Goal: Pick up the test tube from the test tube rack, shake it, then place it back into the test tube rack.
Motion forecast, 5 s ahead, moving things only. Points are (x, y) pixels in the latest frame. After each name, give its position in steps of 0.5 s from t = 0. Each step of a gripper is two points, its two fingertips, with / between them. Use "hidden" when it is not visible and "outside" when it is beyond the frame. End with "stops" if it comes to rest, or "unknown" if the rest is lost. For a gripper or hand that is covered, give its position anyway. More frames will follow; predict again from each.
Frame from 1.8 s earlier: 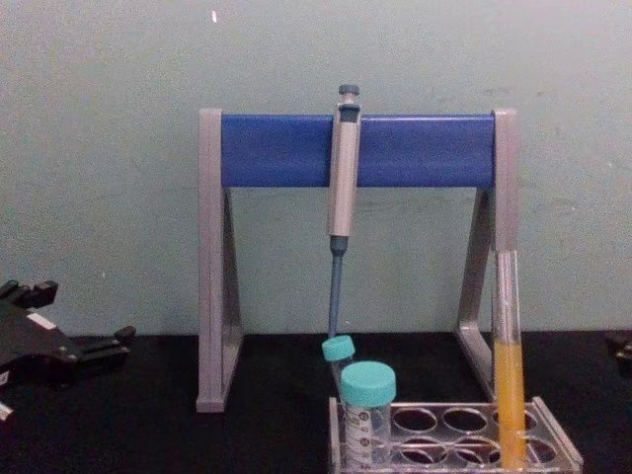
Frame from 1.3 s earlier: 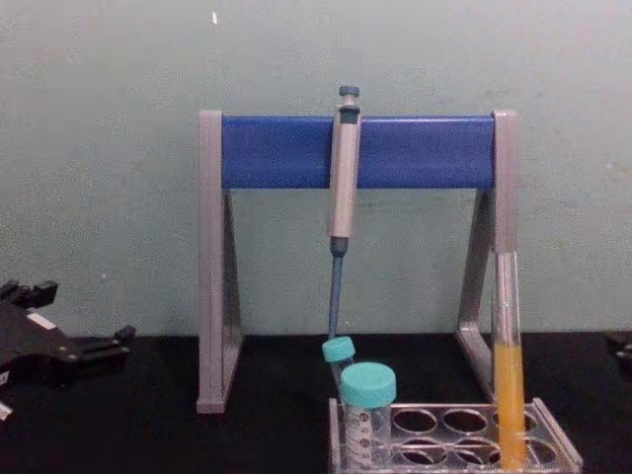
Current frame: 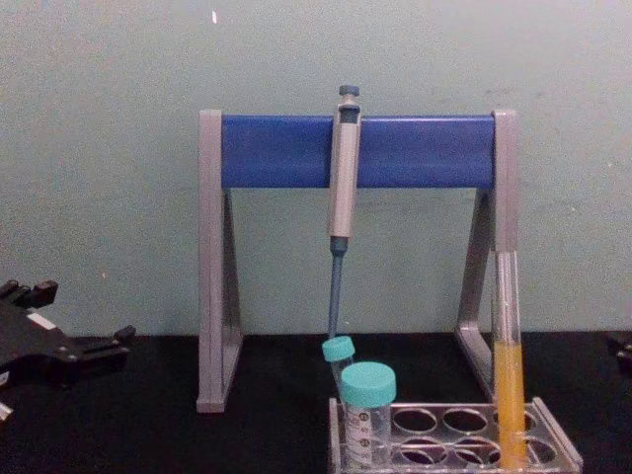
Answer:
robot's right gripper: (617, 341)/outside (617, 341)/outside (617, 341)/outside (610, 346)/outside (566, 358)/outside (517, 362)/(577, 338) (488, 350)/(543, 327) (467, 357)/(522, 334) (465, 358)/(521, 337) (471, 354)/(512, 338) (487, 348)/(502, 343)

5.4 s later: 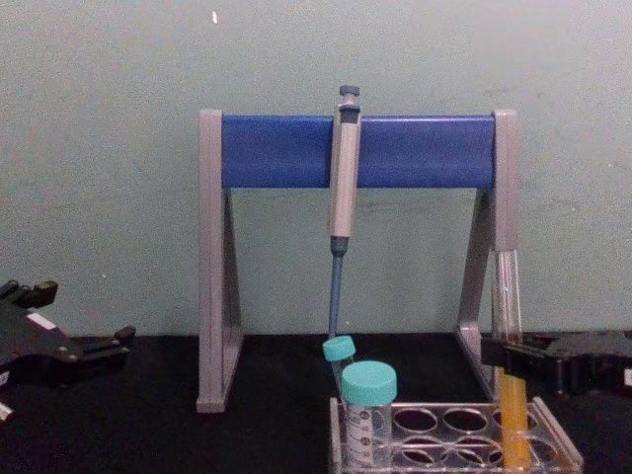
glass test tube with orange liquid: (512, 368) (514, 353) (524, 330) (529, 286) (522, 262) (516, 238) (509, 220) (503, 229) (496, 239) (487, 247) (469, 251)
robot's right gripper: (488, 348)/(502, 343) (486, 333)/(500, 326) (502, 309)/(517, 301) (509, 252)/(524, 245) (485, 195)/(500, 189) (454, 191)/(468, 185) (502, 207)/(516, 201) (461, 245)/(475, 239) (445, 219)/(460, 215) (482, 224)/(497, 219) (499, 259)/(514, 252)

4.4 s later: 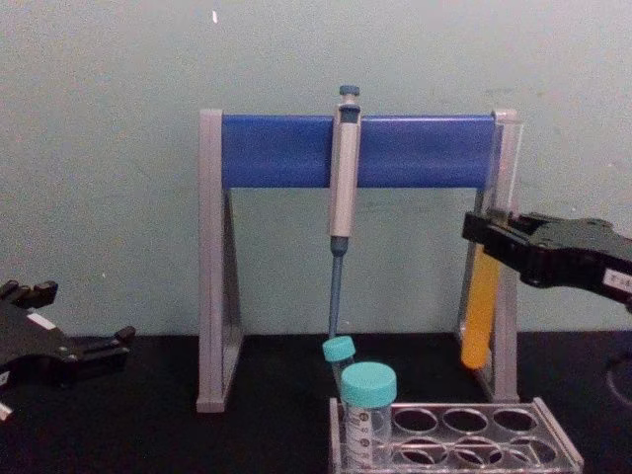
glass test tube with orange liquid: (491, 246) (473, 250) (455, 254) (468, 250) (498, 251) (522, 270) (465, 259) (493, 240) (495, 240) (490, 240) (486, 241)
robot's right gripper: (472, 221)/(486, 217) (510, 252)/(525, 246) (430, 246)/(445, 241) (457, 219)/(472, 215) (480, 224)/(495, 220) (498, 246)/(513, 241) (430, 226)/(445, 222) (475, 216)/(490, 213) (478, 217)/(493, 213) (470, 215)/(485, 211) (467, 217)/(482, 213)

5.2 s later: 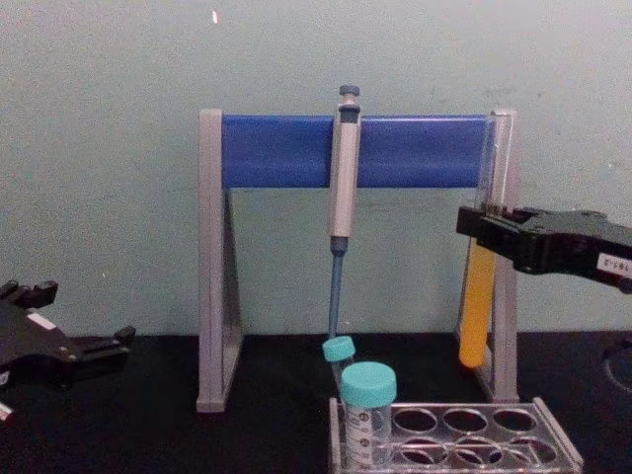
glass test tube with orange liquid: (485, 241) (481, 242) (492, 250) (512, 269) (521, 288) (520, 310) (520, 336) (520, 357) (516, 366) (509, 368) (503, 370)
robot's right gripper: (466, 217)/(481, 213) (459, 216)/(474, 213) (468, 225)/(484, 220) (493, 246)/(509, 240) (500, 266)/(515, 260) (498, 284)/(513, 278) (495, 312)/(511, 306) (498, 336)/(513, 329) (498, 353)/(514, 346) (498, 354)/(514, 347) (481, 360)/(525, 340)

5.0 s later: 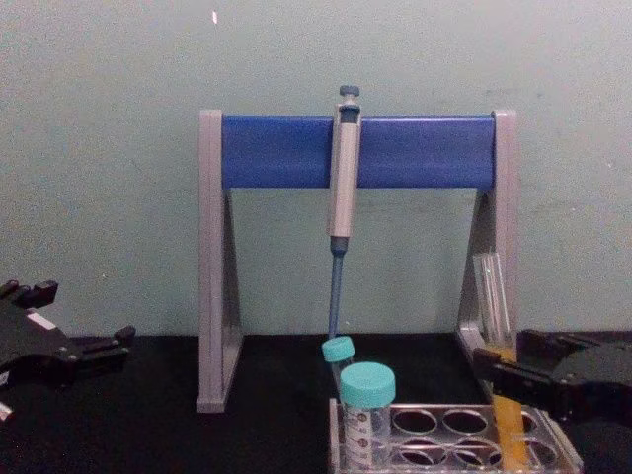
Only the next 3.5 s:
robot's right gripper: (481, 360)/(525, 340) (471, 366)/(536, 336) (527, 368)/(597, 333) (598, 381)/outside (590, 410)/outside stops

